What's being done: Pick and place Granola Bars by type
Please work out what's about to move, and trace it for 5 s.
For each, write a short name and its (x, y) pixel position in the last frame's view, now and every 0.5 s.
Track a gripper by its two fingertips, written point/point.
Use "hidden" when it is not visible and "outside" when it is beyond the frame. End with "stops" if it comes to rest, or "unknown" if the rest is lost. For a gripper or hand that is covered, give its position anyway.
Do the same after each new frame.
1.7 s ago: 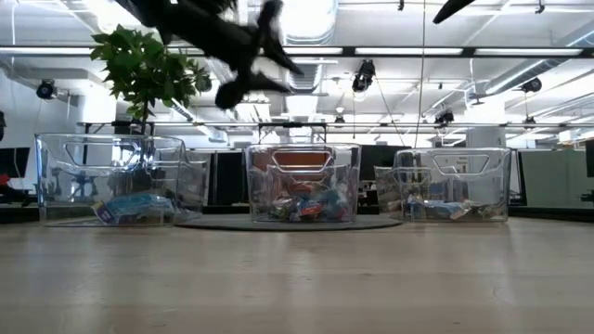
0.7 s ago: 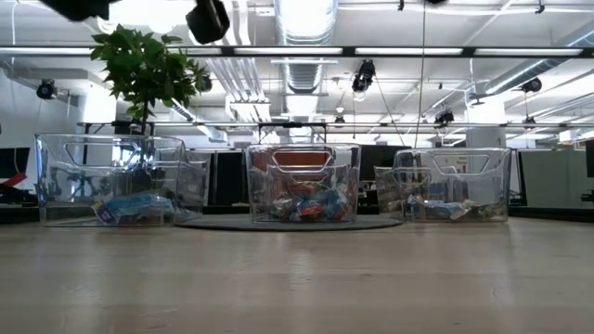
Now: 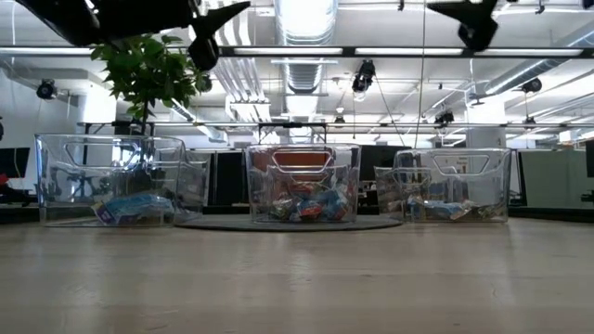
robot's left gripper: outside (214, 11)/outside (193, 37)/(189, 20) (187, 67)/(184, 50) (158, 106)/(156, 91) (145, 88)/(138, 70) (140, 87)/(132, 68) (141, 87)/(133, 69) (144, 90)/(137, 72) stops
robot's right gripper: outside/(422, 5) outside outside/(485, 25) outside/(482, 30) outside/(483, 36) (488, 102)/(476, 130) (476, 71)/(461, 103) (474, 60)/(458, 93) (473, 63)/(457, 96) (474, 76)/(456, 97) (482, 71)/(459, 90)

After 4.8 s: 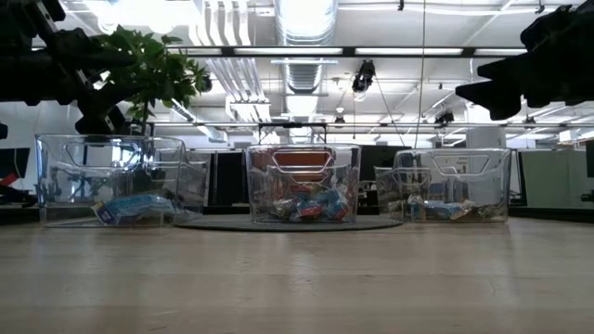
robot's left gripper: (144, 91)/(137, 73) (144, 92)/(137, 73) (145, 93)/(138, 76) (145, 90)/(134, 80) (146, 94)/(136, 82) (153, 98)/(146, 91) (155, 101)/(149, 95) (148, 101)/(138, 95) stops

